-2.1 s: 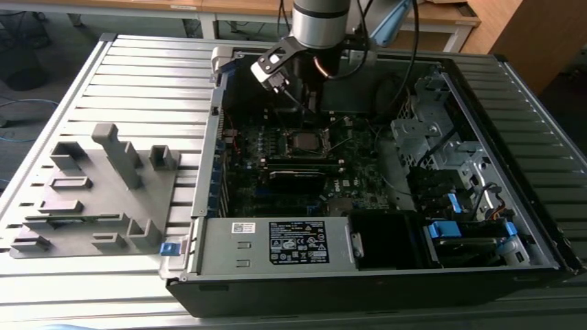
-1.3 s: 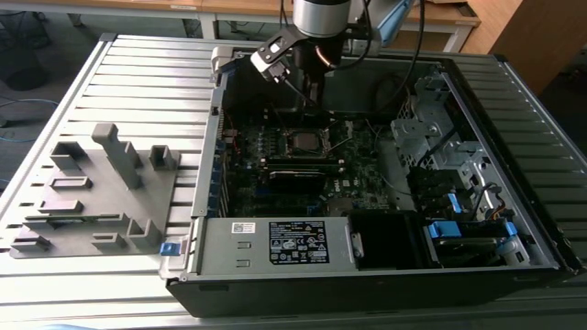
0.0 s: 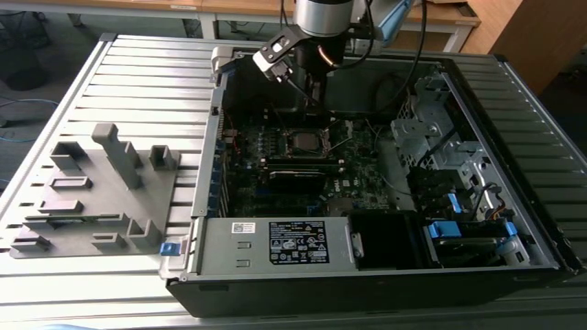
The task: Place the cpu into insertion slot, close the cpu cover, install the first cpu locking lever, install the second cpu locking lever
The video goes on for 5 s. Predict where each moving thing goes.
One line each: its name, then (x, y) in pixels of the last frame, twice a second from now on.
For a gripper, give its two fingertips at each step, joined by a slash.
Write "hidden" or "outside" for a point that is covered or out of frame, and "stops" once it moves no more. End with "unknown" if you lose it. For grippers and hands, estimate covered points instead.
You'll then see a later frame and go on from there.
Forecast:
gripper: (312, 121)/(312, 121) (316, 121)/(316, 121) (319, 121)/(319, 121) (319, 119)/(319, 119) (321, 119)/(321, 119) (327, 119)/(327, 119) (329, 119)/(329, 119) (329, 119)/(329, 119) (329, 119)/(329, 119) (334, 119)/(334, 119) (342, 119)/(342, 119)

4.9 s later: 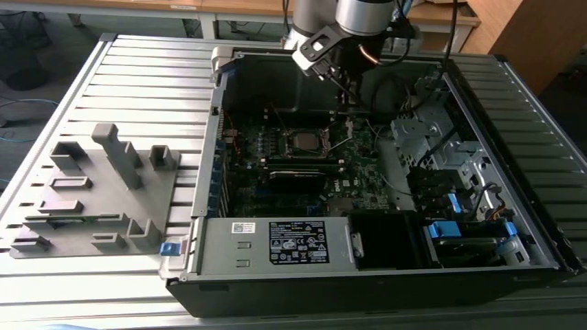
gripper: (340, 119)/(340, 119) (349, 119)/(349, 119) (353, 119)/(353, 119) (358, 119)/(358, 119) (362, 120)/(362, 120) (361, 123)/(361, 123) (361, 126)/(361, 126) stops

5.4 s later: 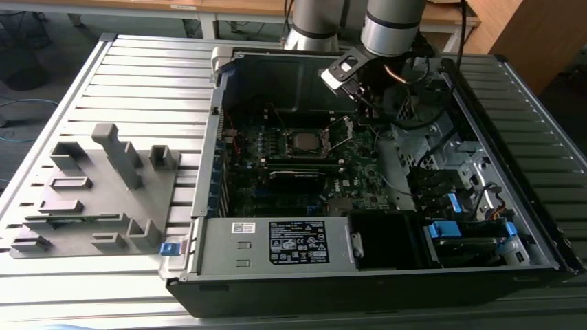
metal CPU socket cover: (338, 133) (338, 132) (336, 131) (333, 129) (328, 128) (322, 129) (308, 138) (306, 142) stops
gripper: (358, 127)/(358, 127) (356, 127)/(356, 127) (352, 127)/(352, 126) (345, 126)/(345, 126) (338, 126)/(338, 126) (333, 126)/(333, 126) (331, 126)/(331, 126) (331, 126)/(331, 126) (330, 126)/(330, 126) stops

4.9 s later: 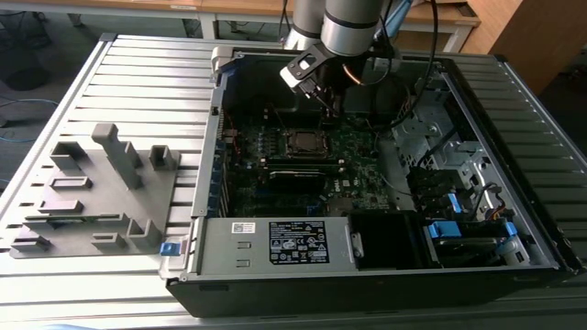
gripper: (326, 127)/(326, 127) (326, 127)/(326, 127) (324, 127)/(324, 127) (318, 128)/(318, 128) (313, 129)/(313, 129) (313, 131)/(313, 131) stops

